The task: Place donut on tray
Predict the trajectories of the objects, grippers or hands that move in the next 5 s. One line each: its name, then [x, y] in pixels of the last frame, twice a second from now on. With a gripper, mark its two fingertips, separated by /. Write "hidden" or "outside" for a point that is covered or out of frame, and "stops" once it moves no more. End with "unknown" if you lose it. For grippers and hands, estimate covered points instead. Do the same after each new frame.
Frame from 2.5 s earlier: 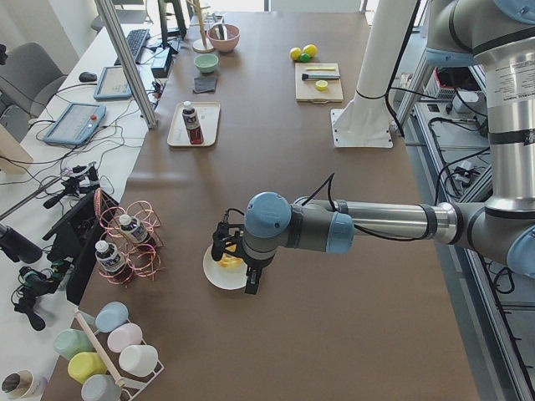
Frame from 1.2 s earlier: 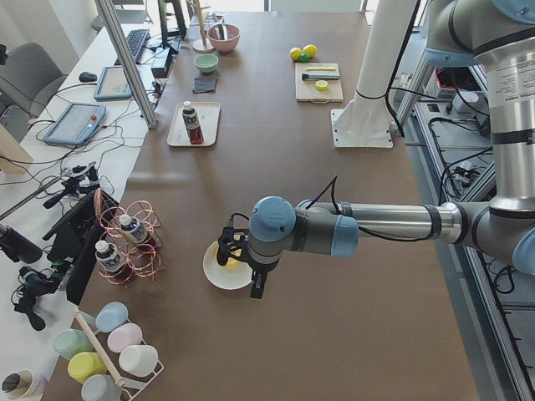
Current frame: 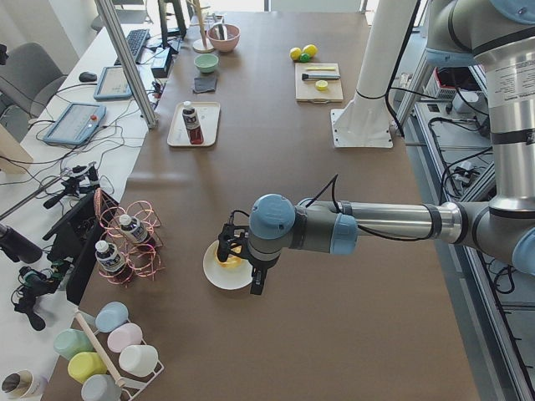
round cream plate: [230, 262] [230, 262] [230, 262] [230, 262] [230, 262] [230, 262] [230, 259] [233, 236] [235, 214] [243, 174] [250, 134]
golden yellow donut: [228, 255] [228, 255] [228, 255] [228, 255] [228, 255] [228, 255] [229, 251] [234, 229] [239, 207] hidden hidden
robot's left gripper: [256, 286]/[262, 255] [259, 290]/[266, 260] [252, 292]/[258, 263] [237, 302]/[242, 275] [234, 301]/[239, 276] [236, 298]/[240, 276] [237, 296]/[240, 281] [234, 282]/[234, 281] [233, 241]/[233, 240] [244, 188]/[244, 187] [253, 143]/[253, 142]
robot's right gripper: outside outside [276, 2]/outside [278, 4]/[278, 0] [279, 4]/[279, 1] [278, 4]/[279, 1] [278, 4]/[279, 1] [278, 4]/[278, 1] [277, 4]/[278, 1] [272, 7]/[273, 4] [267, 17]/[268, 15]

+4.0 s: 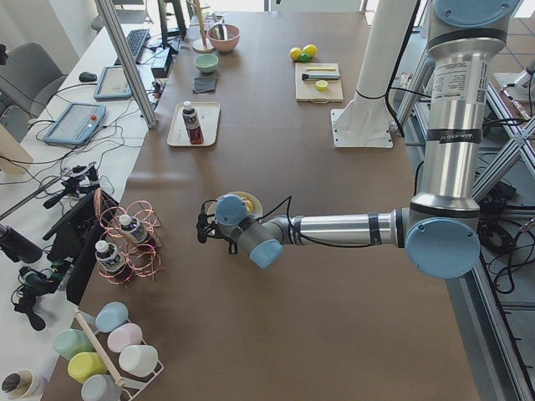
round cream plate: [235, 215] [242, 175] [250, 135] [256, 102] [260, 84] [260, 81] [261, 77] stops
golden yellow donut: [239, 207] hidden hidden hidden [260, 83] [261, 80] [262, 77] stops
robot's left gripper: [234, 242]/[234, 241] [243, 190]/[243, 189] [253, 144]/[253, 143] [256, 117]/[256, 117] [263, 100]/[263, 100] [264, 93]/[264, 92] [264, 90]/[264, 89] stops
robot's right gripper: [277, 4]/[278, 1] [272, 7]/[273, 4] [267, 17]/[268, 14] [261, 29]/[263, 27] [257, 42]/[262, 40] [262, 50]/[268, 48] [265, 55]/[271, 53] [265, 55]/[271, 54] [266, 58]/[272, 57] [267, 61]/[272, 60] [269, 63]/[270, 63]

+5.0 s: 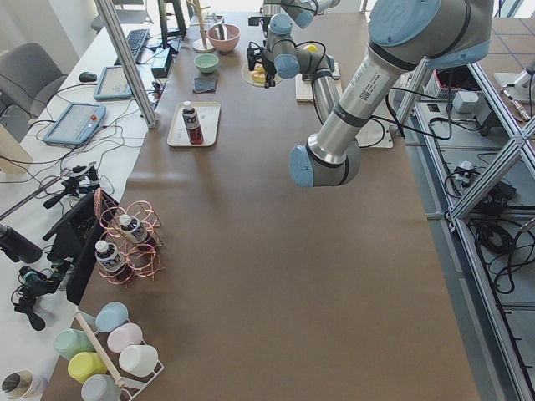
round cream plate: [262, 74] [257, 76] [253, 79] [247, 82] [223, 93] [199, 105] [194, 111] [191, 114] stops
golden yellow donut: [263, 74] [258, 76] [253, 79] [246, 82] [222, 94] [199, 106] [194, 112] [191, 115] stops
robot's left gripper: [266, 88]/[266, 88] [266, 89]/[266, 88] [266, 97]/[265, 84] [265, 107]/[261, 89] [265, 115]/[262, 97] [264, 117]/[260, 99] [264, 118]/[260, 100] [264, 117]/[260, 100] [262, 117]/[258, 99] [255, 125]/[256, 109] [251, 141]/[256, 124]
robot's right gripper: [269, 63]/[270, 63] [270, 65]/[270, 65] [267, 67]/[267, 67] [249, 77]/[250, 77] [228, 91]/[229, 91] [215, 99]/[215, 99] [210, 106]/[210, 106] [208, 108]/[212, 108] [200, 94]/[216, 94] [212, 58]/[223, 56] [225, 36]/[232, 34]

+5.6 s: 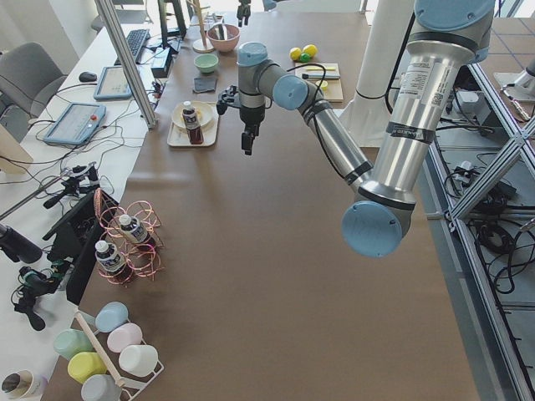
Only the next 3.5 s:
robot's left gripper: [248, 160]/[255, 143] [247, 183]/[256, 163] [245, 221]/[255, 200] [252, 256]/[259, 230] [254, 278]/[261, 249] [257, 301]/[265, 271] [259, 311]/[268, 280] [261, 312]/[271, 282]
robot's right gripper: [242, 25]/[247, 23] [247, 16]/[250, 12] [251, 7]/[252, 3] [252, 3]/outside stops

